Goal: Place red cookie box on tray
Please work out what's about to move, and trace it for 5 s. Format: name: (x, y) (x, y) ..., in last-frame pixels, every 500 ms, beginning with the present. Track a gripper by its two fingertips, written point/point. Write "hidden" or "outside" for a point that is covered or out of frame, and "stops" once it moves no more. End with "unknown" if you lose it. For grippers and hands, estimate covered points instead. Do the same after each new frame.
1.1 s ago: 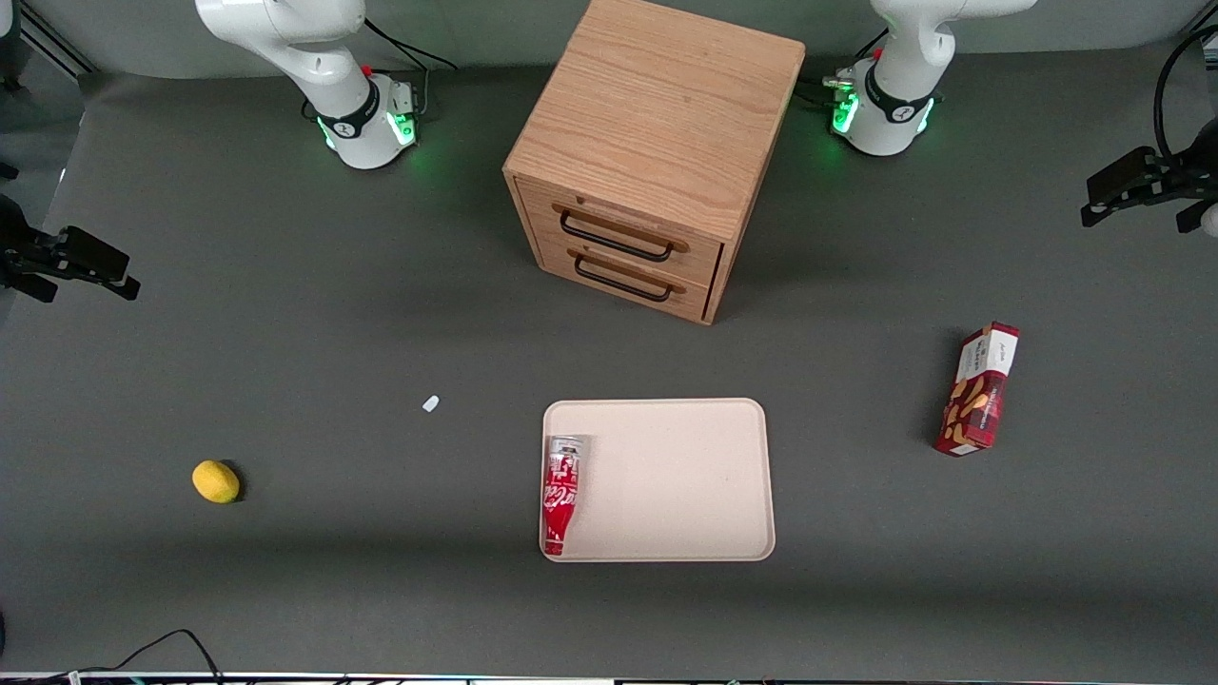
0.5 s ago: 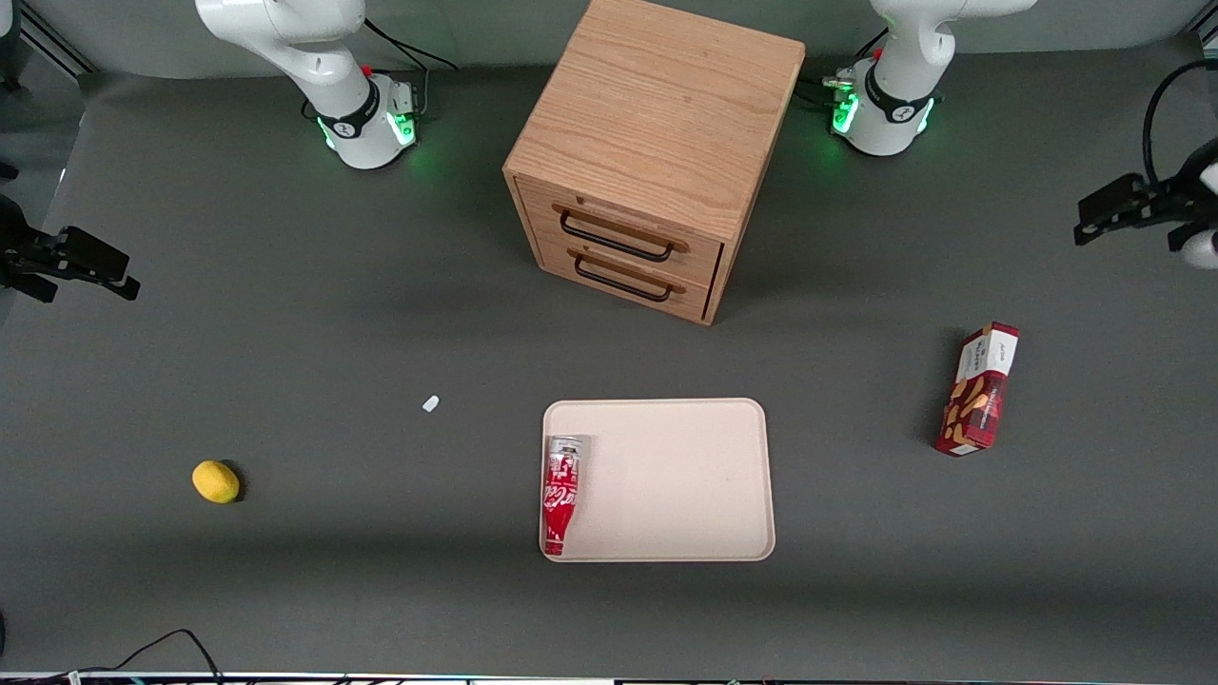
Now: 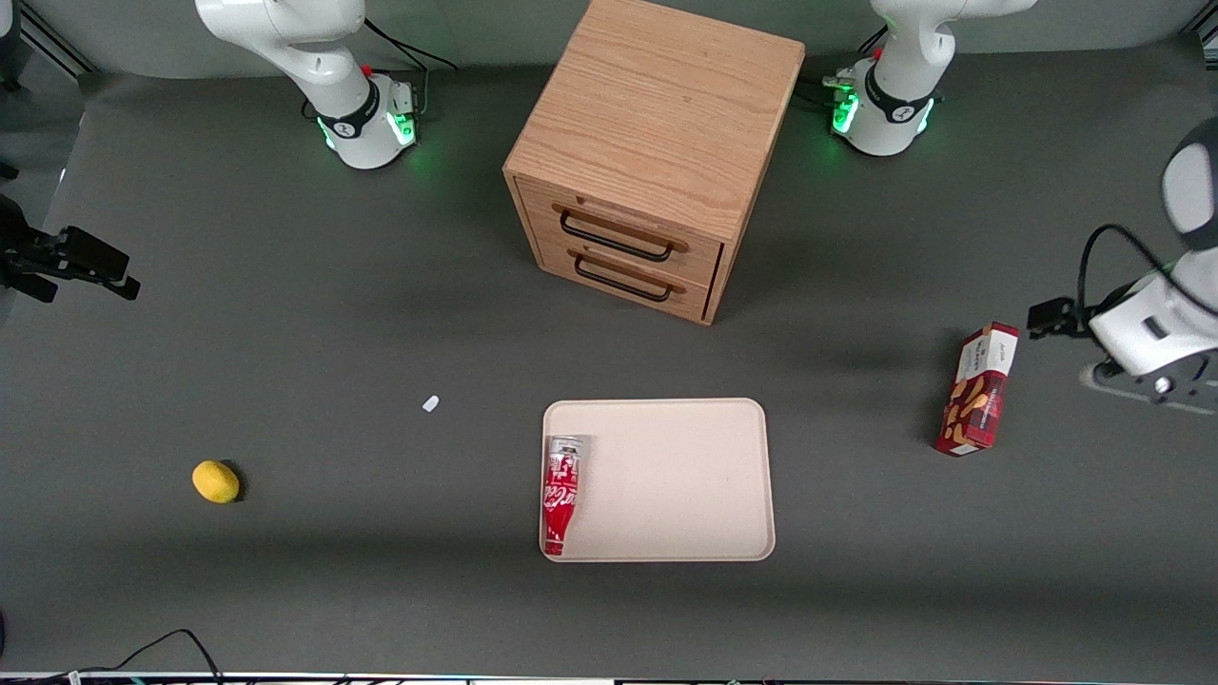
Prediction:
red cookie box: (976, 388) (976, 388) (976, 388) (976, 388) (990, 388) (1012, 387) (1031, 387) (948, 395) (824, 455) (764, 471) (750, 470)
gripper: (1035, 333)/(1110, 348) (988, 376)/(1050, 397) (961, 384)/(1015, 407) (959, 379)/(1009, 399) (970, 382)/(997, 394) (981, 390)/(988, 393) (1032, 382)/(1040, 384) (942, 392)/(952, 393) (819, 453)/(827, 453) (751, 468)/(758, 468) (747, 470)/(754, 469)

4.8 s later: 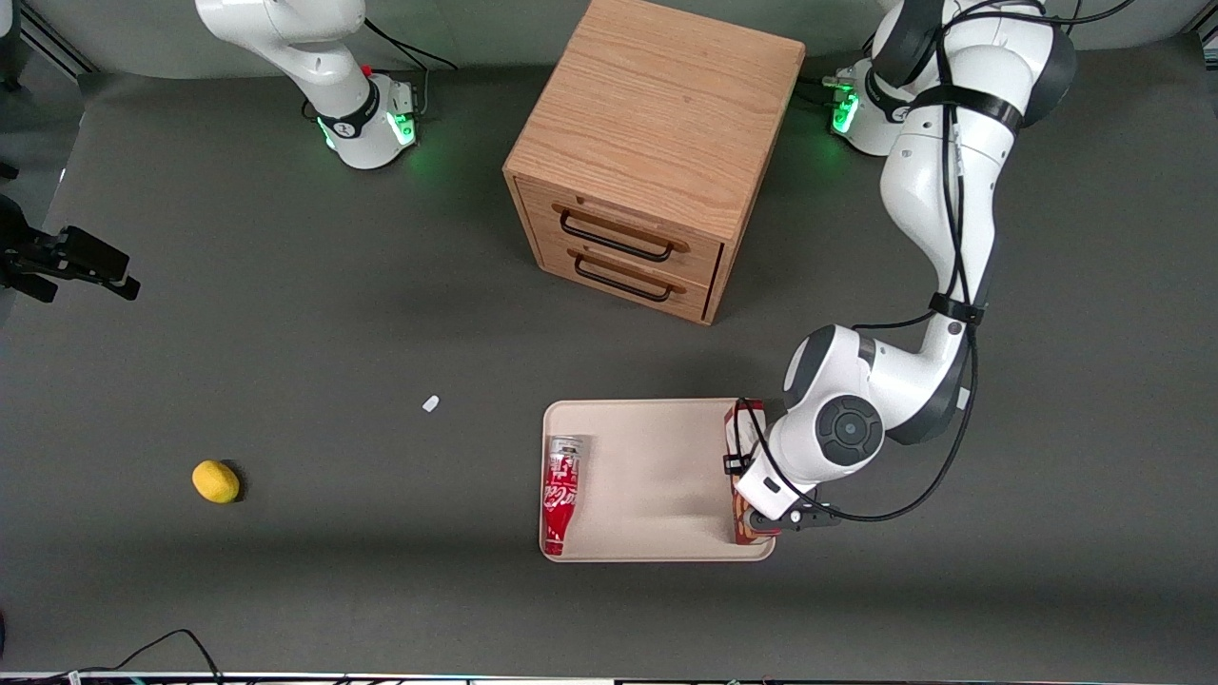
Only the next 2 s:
gripper: (746, 469)/(754, 469) (741, 472)/(767, 470) (749, 482)/(806, 476) (892, 439)/(958, 427) (1042, 335)/(1121, 327)

